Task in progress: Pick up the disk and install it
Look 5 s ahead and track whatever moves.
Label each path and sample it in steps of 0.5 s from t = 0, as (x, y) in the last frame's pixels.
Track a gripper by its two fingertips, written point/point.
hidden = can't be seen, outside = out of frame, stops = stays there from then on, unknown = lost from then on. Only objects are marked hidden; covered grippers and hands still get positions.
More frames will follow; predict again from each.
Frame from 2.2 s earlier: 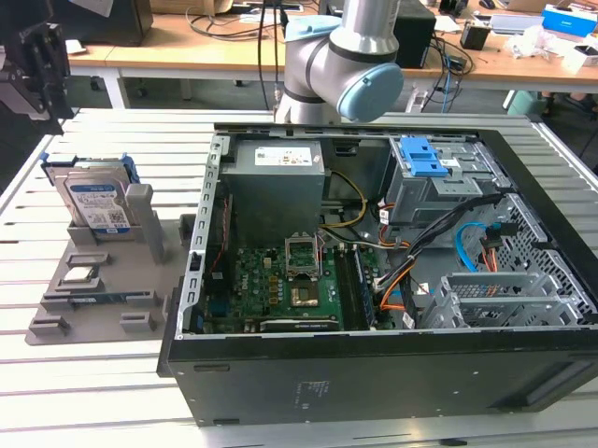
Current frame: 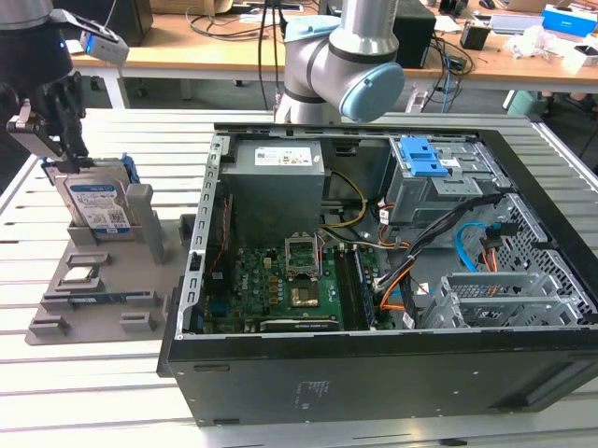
black robot gripper: (70, 173)/(82, 157) (74, 179)/(85, 163) (78, 185)/(88, 169) (81, 191)/(91, 175) (85, 197)/(93, 181) (85, 197)/(92, 183) (86, 197)/(91, 185) (86, 197)/(91, 186) (86, 197)/(91, 186) (85, 195)/(89, 184) (83, 191)/(87, 180)

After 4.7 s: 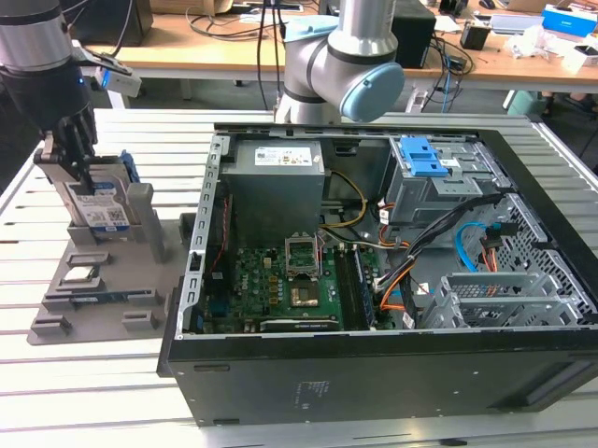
hard disk in blue caddy: (98, 195) (96, 190) (93, 185) (90, 178) (87, 172) (85, 165) (82, 158) (79, 153) (75, 146) (72, 139) (68, 131)
black robot gripper: (84, 194)/(89, 183) (82, 189)/(86, 178) (79, 184)/(84, 172) (75, 176)/(80, 165) (72, 168)/(77, 157) (68, 160)/(74, 150) (65, 153)/(70, 143) (62, 147)/(67, 137) (59, 140)/(64, 130) (55, 132)/(61, 122) (52, 125)/(57, 114)

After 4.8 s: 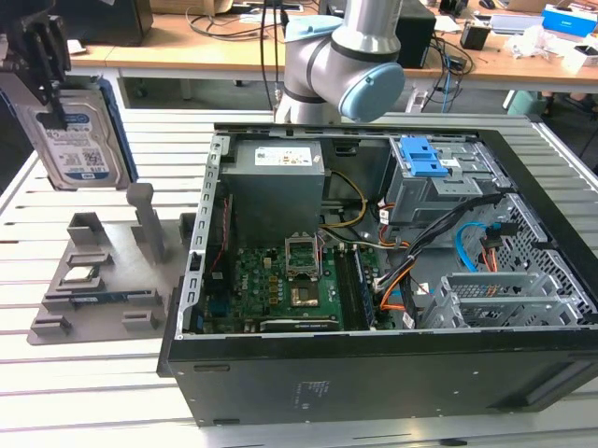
hard disk in blue caddy: (70, 134) (66, 125) (62, 115) (58, 103) (54, 91) (50, 79) (45, 67) (41, 55) (39, 51) (44, 50) (54, 50)
black robot gripper: (53, 129)/(59, 119) (49, 118)/(55, 108) (44, 107)/(51, 97) (38, 94)/(45, 84) (33, 81)/(40, 71) (27, 68)/(34, 58) (20, 53)/(28, 44) (14, 40)/(22, 32) (12, 35)/(20, 27) (18, 34)/(26, 26) (29, 35)/(36, 26)

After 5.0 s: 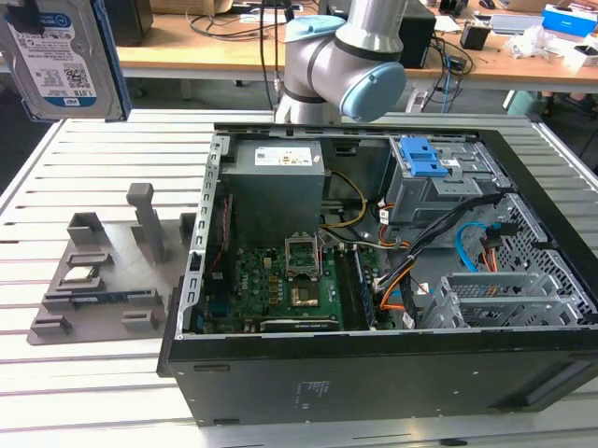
hard disk in blue caddy: (54, 50) (78, 51) (102, 51) (126, 52) (150, 52) (174, 52) (196, 53) (219, 53) (242, 53) (264, 53) (284, 54)
black robot gripper: (29, 35)/(36, 26) (55, 35)/(62, 27) (82, 35)/(88, 27) (108, 36)/(114, 27) (134, 36)/(139, 28) (159, 37)/(164, 28) (183, 37)/(187, 29) (207, 38)/(210, 29) (231, 38)/(234, 30) (254, 39)/(255, 30) (274, 39)/(276, 31)

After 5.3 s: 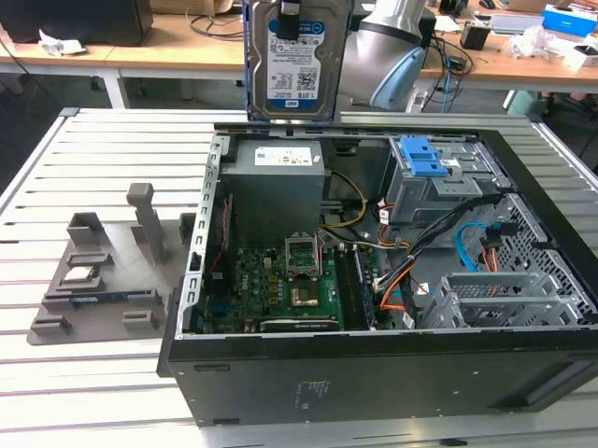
hard disk in blue caddy: (296, 54) (309, 54) (322, 55) (335, 55) (348, 55) (361, 55) (374, 56) (385, 56) (395, 56) (405, 57) (409, 57)
black robot gripper: (287, 39)/(288, 31) (301, 40)/(301, 31) (315, 40)/(315, 32) (329, 40)/(328, 32) (343, 41)/(341, 32) (357, 41)/(355, 33) (371, 42)/(369, 34) (383, 42)/(380, 34) (394, 42)/(392, 34) (405, 43)/(402, 35) (410, 44)/(406, 36)

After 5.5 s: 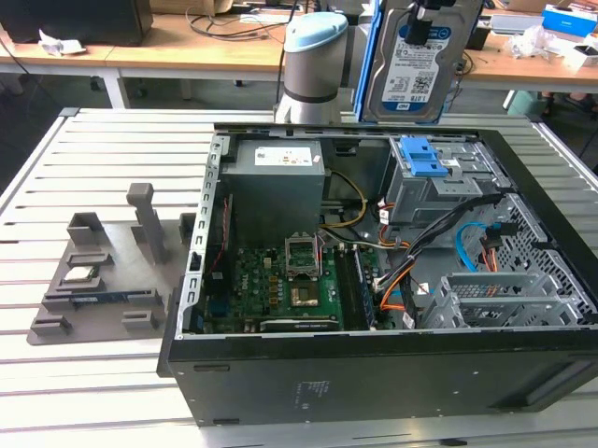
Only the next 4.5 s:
hard disk in blue caddy: (414, 58) (417, 61) (419, 64) (422, 67) (425, 70) (427, 73) (429, 76) (431, 79) (434, 82) (435, 84)
black robot gripper: (415, 45)/(411, 36) (417, 48)/(414, 39) (420, 51)/(416, 42) (422, 54)/(418, 45) (425, 58)/(421, 48) (427, 61)/(423, 51) (429, 63)/(425, 54) (432, 67)/(428, 58) (435, 71)/(430, 61) (436, 74)/(432, 63)

